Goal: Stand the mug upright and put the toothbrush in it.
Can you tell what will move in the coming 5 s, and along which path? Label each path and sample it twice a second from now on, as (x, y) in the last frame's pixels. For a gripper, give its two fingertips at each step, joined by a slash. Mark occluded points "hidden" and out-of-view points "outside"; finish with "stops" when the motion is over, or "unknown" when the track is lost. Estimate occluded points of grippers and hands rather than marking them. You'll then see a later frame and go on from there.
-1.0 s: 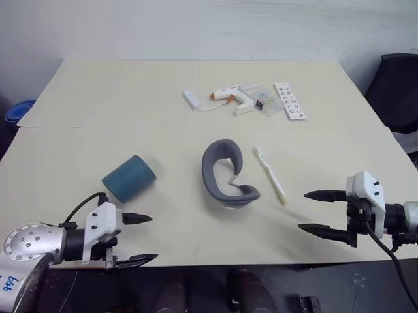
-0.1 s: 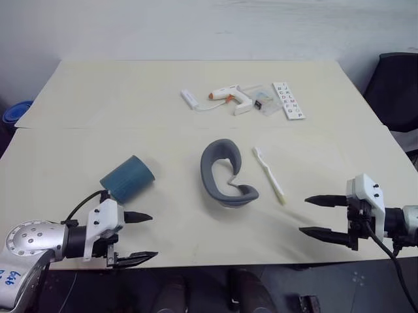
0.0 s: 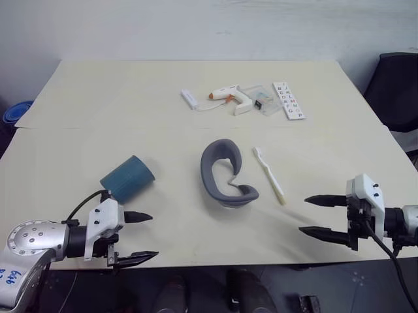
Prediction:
grey VR face cushion: (227, 174) (227, 174) (228, 174) (257, 148) (360, 175) (364, 178) (367, 179) (367, 179) (367, 179) (367, 179) (372, 181)
teal mug: (128, 179) (128, 179) (128, 179) (128, 179) (128, 179) (128, 179) (128, 179) (128, 179) (133, 186) (128, 179) (154, 170)
left gripper: (153, 218)/(159, 252) (161, 196)/(163, 235) (164, 194)/(167, 233) (172, 186)/(174, 224) (193, 164)/(195, 202) (182, 164)/(185, 200) (84, 133)/(104, 149) (97, 160)/(112, 175) (120, 162)/(129, 177) (123, 166)/(124, 171) (155, 144)/(153, 147)
right gripper: (304, 200)/(298, 228) (251, 182)/(253, 220) (235, 196)/(237, 213) (251, 177)/(250, 183) (335, 196)/(331, 200) (351, 157)/(341, 184) (256, 169)/(257, 198) (250, 173)/(251, 202) (253, 176)/(253, 204) (253, 179)/(253, 208) (255, 168)/(251, 195)

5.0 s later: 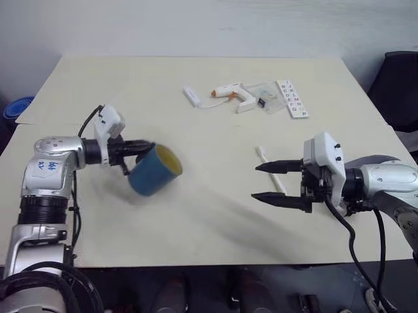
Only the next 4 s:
grey VR face cushion: (372, 181) (376, 183) (376, 183) (376, 183) (372, 181) (367, 178) (360, 173) stops
teal mug: (154, 170) (187, 125) (200, 148) (203, 153) (200, 153) (196, 153) (189, 154) stops
white toothbrush: (273, 175) (275, 175) (275, 175) (274, 175) (272, 175) (263, 167) (248, 154) (213, 131) (192, 133)
left gripper: (155, 144)/(153, 147) (167, 104)/(168, 110) (173, 132)/(184, 143) (158, 140)/(177, 159) (154, 155)/(158, 189) (153, 157)/(155, 192) (150, 150)/(155, 183) (135, 141)/(146, 171) (128, 134)/(141, 163)
right gripper: (255, 168)/(251, 195) (265, 156)/(256, 179) (265, 157)/(256, 180) (267, 158)/(254, 185) (267, 157)/(249, 172) (257, 152)/(244, 161) (244, 143)/(237, 148) (206, 109)/(193, 117) (183, 97)/(162, 109)

